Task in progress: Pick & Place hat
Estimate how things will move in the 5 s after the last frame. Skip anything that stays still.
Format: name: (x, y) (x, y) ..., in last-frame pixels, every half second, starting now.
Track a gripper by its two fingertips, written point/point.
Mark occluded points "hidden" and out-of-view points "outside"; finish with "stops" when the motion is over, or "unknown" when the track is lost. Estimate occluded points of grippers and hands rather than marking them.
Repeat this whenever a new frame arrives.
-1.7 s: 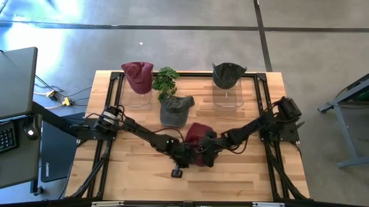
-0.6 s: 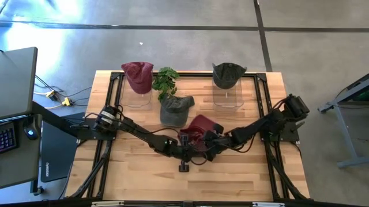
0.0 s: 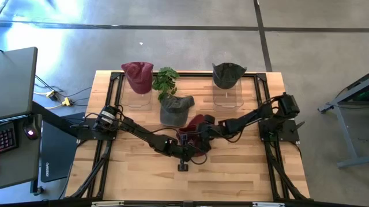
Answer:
maroon baseball cap: (194, 135) (193, 136) (191, 136) (192, 136) (194, 132) (197, 127) (201, 125) (202, 125) (202, 131) (197, 130) (184, 105)
robot's left gripper: (192, 155)/(192, 155) (189, 158)/(189, 158) (178, 153)/(178, 153) (181, 152)/(181, 152) (184, 144)/(184, 144) (186, 149)/(186, 149) (183, 145)/(183, 145) (191, 132)/(187, 136) (192, 137)/(192, 137) (190, 134)/(190, 135) (179, 108)/(179, 108)
robot's right gripper: (195, 137)/(196, 131) (193, 136)/(193, 135) (190, 137)/(190, 131) (189, 135)/(189, 135) (192, 130)/(192, 129) (200, 123)/(201, 120) (209, 138)/(208, 131) (212, 157)/(211, 151) (212, 159)/(211, 152) (214, 163)/(214, 156) (217, 161)/(217, 154)

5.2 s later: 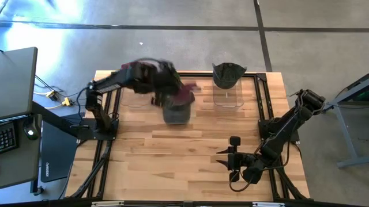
maroon baseball cap: (179, 91) (156, 62) (140, 78) stops
dark gray baseball cap: (177, 108) (177, 108) (177, 108) (177, 108) (177, 108) (177, 108) (177, 108) (177, 108) (177, 108) (177, 108) (177, 122)
robot's left gripper: (170, 84)/(170, 84) (150, 52)/(150, 52) (133, 73)/(133, 73) (134, 82)/(134, 82) (134, 73)/(134, 74) (132, 65)/(136, 71) (137, 74)/(137, 74) (140, 69)/(140, 69) (147, 69)/(147, 69) (154, 109)/(154, 109) (160, 134)/(160, 134)
robot's right gripper: (217, 160)/(217, 154) (217, 161)/(217, 154) (219, 162)/(219, 155) (219, 161)/(219, 155) (218, 162)/(218, 155) (214, 157)/(215, 151) (211, 153)/(211, 147) (209, 155)/(210, 149) (199, 142)/(200, 136) (178, 111)/(179, 105) (178, 125)/(179, 122)

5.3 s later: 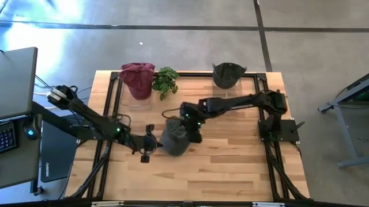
dark gray baseball cap: (176, 137) (177, 136) (180, 132) (189, 121) (194, 126) (194, 127) (194, 117) (195, 111) (198, 111) stops
robot's left gripper: (163, 146)/(163, 146) (165, 159)/(163, 161) (174, 142)/(173, 146) (181, 124)/(181, 124) (184, 118)/(184, 118) (185, 119)/(185, 119) (182, 109)/(182, 109) (186, 122)/(187, 122) (184, 112)/(184, 112) (186, 111)/(186, 111) (185, 120)/(185, 120)
robot's right gripper: (186, 136)/(185, 132) (201, 142)/(202, 137) (205, 151)/(206, 146) (212, 154)/(213, 150) (198, 151)/(199, 147) (191, 125)/(191, 124) (210, 124)/(210, 124) (205, 131)/(205, 131) (207, 132)/(207, 132) (204, 134)/(206, 130) (203, 105)/(203, 105)

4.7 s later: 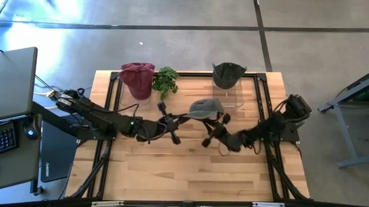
dark gray baseball cap: (202, 110) (198, 110) (195, 109) (199, 116) (201, 115) (204, 122) (200, 130) (196, 132) (196, 131) (200, 130) (205, 129)
robot's left gripper: (187, 114)/(187, 114) (186, 124)/(186, 124) (181, 117)/(181, 117) (182, 119)/(182, 119) (185, 120)/(185, 120) (188, 129)/(188, 129) (185, 128)/(185, 128) (181, 127)/(181, 127) (180, 126)/(180, 126) (187, 120)/(187, 120) (188, 130)/(188, 130)
robot's right gripper: (202, 120)/(203, 120) (200, 103)/(200, 103) (202, 122)/(202, 122) (225, 123)/(225, 123) (204, 115)/(204, 115) (198, 115)/(198, 115) (199, 126)/(199, 126) (204, 138)/(204, 138) (211, 131)/(211, 131) (216, 139)/(216, 139) (226, 134)/(226, 134)

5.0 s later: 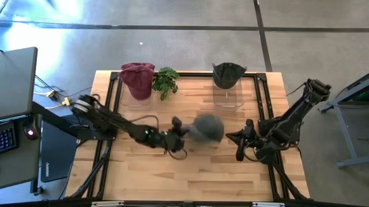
dark gray baseball cap: (205, 129) (201, 146) (201, 147) (201, 147) (205, 146) (222, 116) (223, 89) (227, 82) (225, 82) (227, 82) (227, 79)
robot's left gripper: (188, 130)/(188, 130) (186, 150)/(183, 155) (179, 150)/(177, 157) (183, 149)/(182, 155) (177, 140)/(176, 146) (174, 133)/(174, 138) stops
robot's right gripper: (226, 134)/(226, 134) (217, 140)/(219, 136) (214, 138)/(218, 135) (209, 142)/(212, 140) (208, 140)/(208, 139) (221, 115)/(221, 114) (230, 77)/(230, 76) (228, 82)/(227, 81) (227, 79)/(227, 78) (230, 78)/(230, 77) (230, 74)/(231, 72)

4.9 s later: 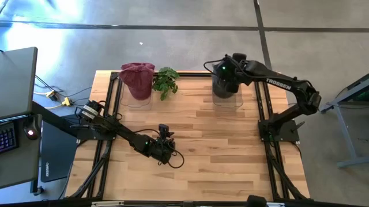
robot's left gripper: (174, 133)/(174, 139) (174, 134)/(174, 139) (175, 134)/(175, 140) (175, 134)/(175, 140) (177, 132)/(178, 138) (162, 116)/(164, 121) (145, 104)/(145, 105) (144, 106)/(144, 106) (146, 108)/(146, 108) stops
robot's right gripper: (231, 73)/(232, 72) (226, 76)/(229, 70) (218, 74)/(218, 74) (219, 76)/(219, 76) (220, 76)/(221, 76) (219, 96)/(219, 96) (228, 129)/(228, 129) (232, 127)/(232, 127) (233, 121)/(233, 121) (232, 118)/(232, 118) (232, 124)/(232, 124)

